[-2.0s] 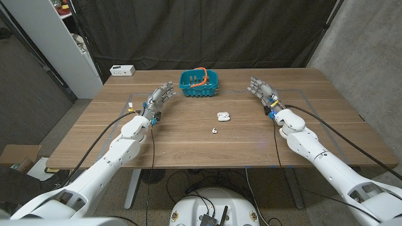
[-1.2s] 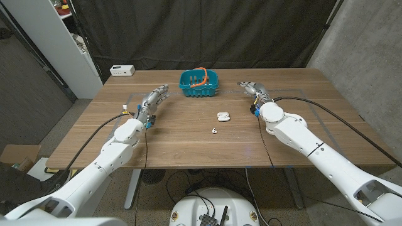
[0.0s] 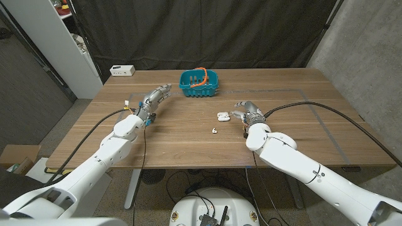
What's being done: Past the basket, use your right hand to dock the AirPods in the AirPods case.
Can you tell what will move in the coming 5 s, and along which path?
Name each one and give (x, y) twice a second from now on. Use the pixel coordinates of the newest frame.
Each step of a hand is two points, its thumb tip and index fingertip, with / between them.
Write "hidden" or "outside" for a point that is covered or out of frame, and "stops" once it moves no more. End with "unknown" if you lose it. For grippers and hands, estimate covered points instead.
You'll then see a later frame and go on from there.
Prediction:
right robot hand: (230, 113)/(235, 105) (227, 121)/(231, 114) (221, 126)/(224, 119) (216, 131)/(218, 124) (215, 131)/(216, 126) (214, 132)/(214, 128) stops

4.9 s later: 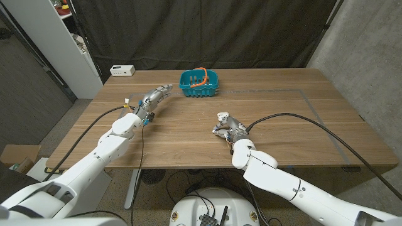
white AirPod earbud: (214, 131) (215, 129) (216, 126) (217, 123) (217, 121) (218, 119) (219, 120) stops
right robot hand: (215, 133)/(214, 129) (215, 130)/(215, 126) (216, 127)/(216, 124) (216, 125)/(217, 121) (218, 123)/(218, 119) (219, 121)/(218, 117) (220, 120)/(218, 116) (220, 118)/(219, 115) (220, 119)/(219, 115) (220, 122)/(219, 119) (219, 123)/(218, 120)

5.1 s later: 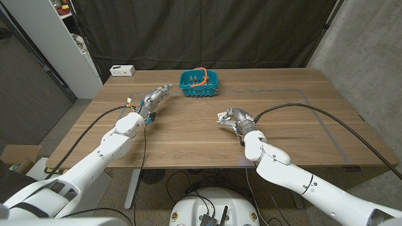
white AirPod earbud: (219, 123) (219, 123) (219, 122) (219, 120) (220, 118) stops
right robot hand: (219, 124)/(218, 121) (220, 125)/(218, 121) (219, 124)/(219, 120) (219, 122)/(219, 118) (220, 119)/(221, 116) (220, 116)/(222, 113) stops

